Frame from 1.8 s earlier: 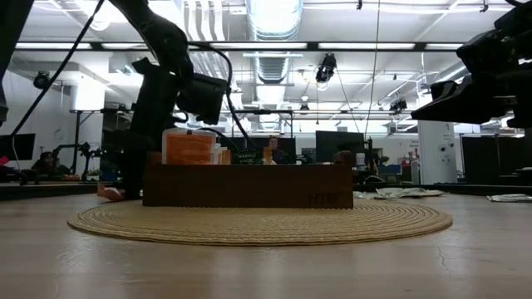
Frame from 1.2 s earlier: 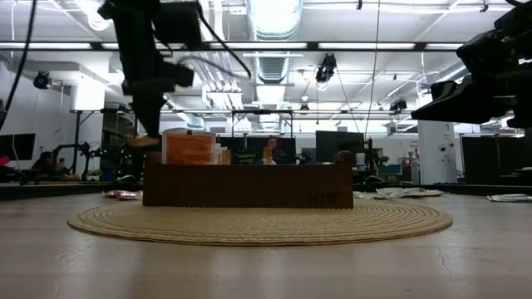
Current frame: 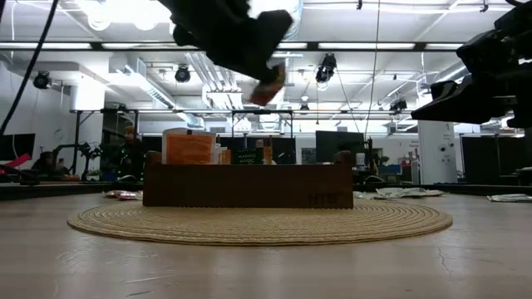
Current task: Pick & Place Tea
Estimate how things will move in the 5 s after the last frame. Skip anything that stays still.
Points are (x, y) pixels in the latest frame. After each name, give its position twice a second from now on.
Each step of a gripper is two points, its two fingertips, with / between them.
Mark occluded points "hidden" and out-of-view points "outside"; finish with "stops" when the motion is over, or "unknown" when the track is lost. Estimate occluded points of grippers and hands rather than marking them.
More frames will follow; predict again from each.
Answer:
yellow mango tea packet: (269, 86) (271, 119) (250, 145) (256, 153) (257, 160) (254, 164) stops
robot's left gripper: (267, 76)/(267, 76) (272, 106)/(272, 106) (252, 131)/(252, 131) (260, 135)/(260, 135) (256, 135)/(266, 141) (253, 117)/(266, 123) (258, 135)/(258, 135) (241, 173)/(241, 173) (262, 150)/(262, 150) (227, 117)/(227, 117) (158, 95)/(158, 95)

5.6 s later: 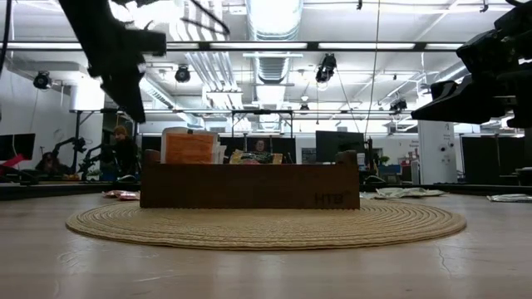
yellow mango tea packet: (130, 196) (130, 196) (143, 177) (176, 130) (209, 83) (250, 55) (279, 43) (305, 44) (312, 48) (312, 54) (312, 59)
robot's left gripper: (140, 119)/(145, 121) (136, 175)/(144, 180) (132, 202)/(134, 204) (167, 124)/(167, 124) (211, 82)/(211, 82) (259, 53)/(259, 53) (276, 41)/(276, 41) (308, 40)/(308, 40) (316, 43)/(316, 43) (311, 52)/(311, 52) (289, 48)/(295, 57)
robot's right gripper: (414, 117)/(414, 117) (414, 117)/(414, 117) (414, 117)/(414, 117) (414, 117)/(413, 117) (413, 91)/(413, 91) (401, 50)/(401, 50) (393, 54)/(393, 57) (359, 27)/(364, 46) (322, 36)/(330, 52) (318, 53)/(319, 54) (318, 60)/(318, 60)

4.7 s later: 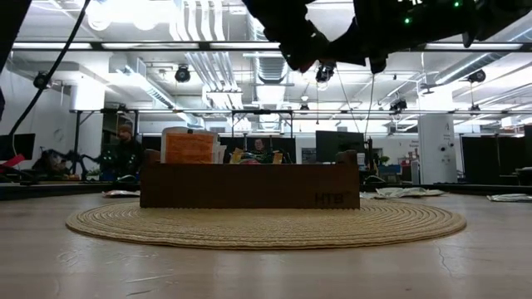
yellow mango tea packet: (311, 57) (313, 60) (295, 80) (276, 100) (260, 117) (246, 137) (249, 147) (257, 154) (263, 159) stops
robot's left gripper: (307, 55)/(308, 57) (263, 34)/(270, 48) (210, 53)/(222, 59) (181, 73)/(193, 70) (191, 42)/(192, 26) (192, 44)/(192, 29) stops
robot's right gripper: (318, 57)/(318, 57) (319, 65)/(319, 65) (319, 67)/(319, 67) (289, 99)/(289, 99) (279, 134)/(279, 134) (264, 152)/(264, 152) (269, 162)/(269, 162) (270, 141)/(264, 143) (282, 122)/(267, 129) (273, 126)/(265, 135) (268, 115)/(259, 127)

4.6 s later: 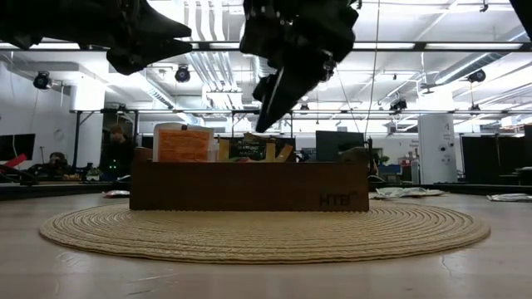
robot's right gripper: (272, 117)/(262, 129) (269, 126)/(263, 134) (276, 132)/(267, 147) (247, 114)/(241, 128) (263, 117)/(257, 128) (266, 120)/(259, 131) (262, 116)/(255, 128) (243, 122)/(239, 131) (255, 94)/(251, 103) (262, 118)/(260, 121) (252, 114)/(252, 114)

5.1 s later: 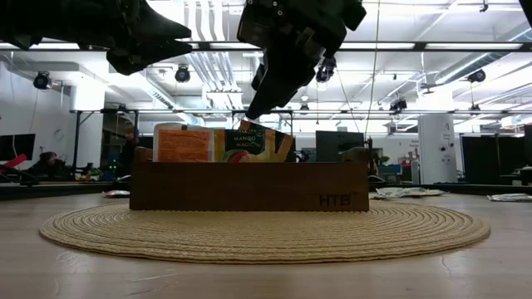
yellow mango tea packet: (258, 154) (254, 158) (250, 160) (248, 161) (248, 161) (248, 161) (248, 162) hidden hidden hidden hidden
robot's left gripper: (191, 47)/(192, 34) (191, 47)/(192, 34) (191, 47)/(192, 34) (191, 47)/(192, 34) (191, 47)/(192, 34) (191, 47)/(192, 34) (191, 48)/(192, 34) (191, 48)/(192, 35) (190, 54)/(193, 43) (146, 88)/(155, 85) (116, 136)/(122, 137)
robot's right gripper: (252, 114)/(252, 114) (241, 117)/(241, 117) (259, 132)/(259, 132) (239, 146)/(239, 147) (251, 98)/(251, 99) (244, 123)/(244, 123) (247, 161)/(247, 161) (249, 128)/(249, 128) (273, 73)/(273, 73) (316, 69)/(316, 69) (342, 85)/(342, 85)

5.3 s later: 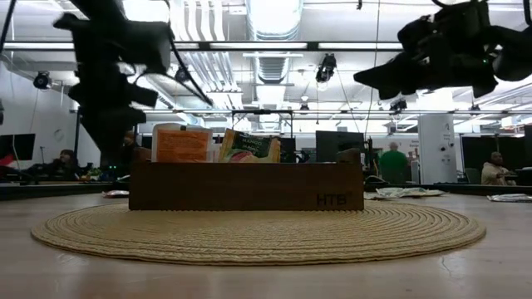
yellow mango tea packet: (121, 194) (121, 194) (121, 194) (125, 190) (132, 183) (141, 190) (145, 195) (145, 195) (145, 195) hidden hidden
robot's left gripper: (111, 156)/(118, 161) (126, 174)/(137, 176) (122, 193)/(130, 200) (122, 203)/(123, 203) (126, 176)/(126, 176) (183, 129)/(183, 129) (179, 155)/(180, 155) (172, 176)/(180, 178) (144, 199)/(154, 205) (153, 203)/(154, 203) (202, 142)/(202, 142)

